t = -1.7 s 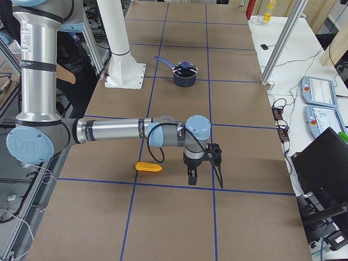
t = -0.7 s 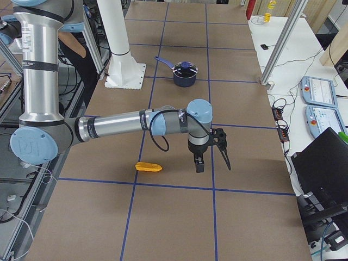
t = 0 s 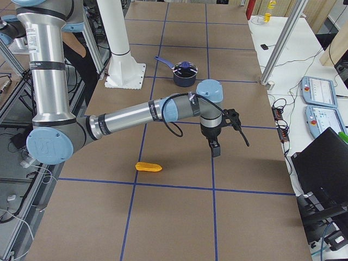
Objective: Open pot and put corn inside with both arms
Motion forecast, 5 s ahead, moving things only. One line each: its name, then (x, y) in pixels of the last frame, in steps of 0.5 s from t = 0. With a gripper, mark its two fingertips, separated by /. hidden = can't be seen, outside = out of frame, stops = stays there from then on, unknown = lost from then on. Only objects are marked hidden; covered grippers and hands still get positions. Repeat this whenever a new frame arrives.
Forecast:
glass lid with blue knob: (185, 69) (185, 69) (185, 69) (185, 69) (185, 69) (185, 69) (185, 68) (185, 66) (190, 51) (194, 36) (191, 30)
robot's left gripper: outside/(196, 1) (205, 2)/(201, 6) (204, 20)/(202, 24) (195, 39)/(195, 44) (186, 56)/(186, 62) (182, 63)/(182, 70) (181, 65)/(181, 72) (181, 65)/(181, 70) (185, 48)/(184, 53) (192, 30)/(189, 35) (188, 23)/(184, 27)
robot's right gripper: (209, 139)/(214, 156) (213, 135)/(219, 151) (212, 131)/(216, 147) (211, 131)/(215, 147) stops

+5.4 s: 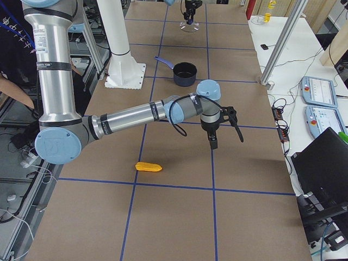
yellow corn cob: (148, 167) (148, 167) (148, 167) (148, 167) (148, 167) (148, 167) (148, 167) (148, 167) (149, 166) (153, 159) (172, 140)
robot's left gripper: (186, 26)/(182, 29) (186, 29)/(182, 32) (186, 30)/(183, 33) (188, 28)/(183, 32) (194, 13)/(190, 17) outside/(188, 4) stops
robot's right gripper: (209, 132)/(213, 148) (209, 132)/(213, 148) (209, 132)/(213, 148) (208, 131)/(212, 147) (200, 131)/(203, 146) (184, 135)/(186, 150) (165, 149)/(165, 164) (159, 158)/(158, 173) (155, 159)/(155, 172) (157, 157)/(158, 163) (177, 138)/(177, 144)

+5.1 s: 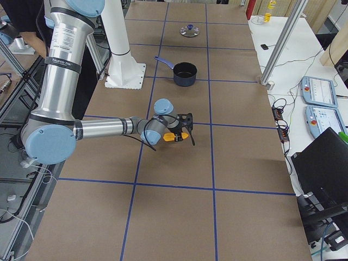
yellow corn cob: (176, 136) (186, 104) (195, 76) (189, 75) (184, 74) stops
robot's left gripper: outside/(187, 3) (187, 1)/(185, 4) (185, 1)/(183, 5) (184, 2)/(183, 5) (184, 2)/(183, 5) (183, 1)/(182, 5) stops
robot's right gripper: (181, 134)/(181, 140) (201, 103)/(201, 108) (200, 75)/(199, 79) (193, 70)/(192, 73) (198, 66)/(196, 74) (219, 76)/(220, 86) (226, 112)/(231, 124) (203, 156)/(207, 173) (189, 174)/(192, 191) (184, 177)/(187, 195) (186, 172)/(189, 190)

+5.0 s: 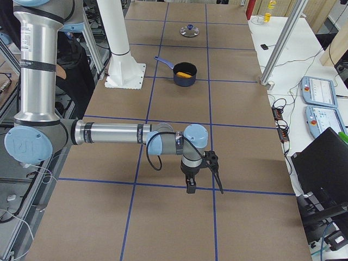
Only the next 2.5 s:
robot's right gripper: (186, 173)/(189, 191) (187, 163)/(191, 181) stops

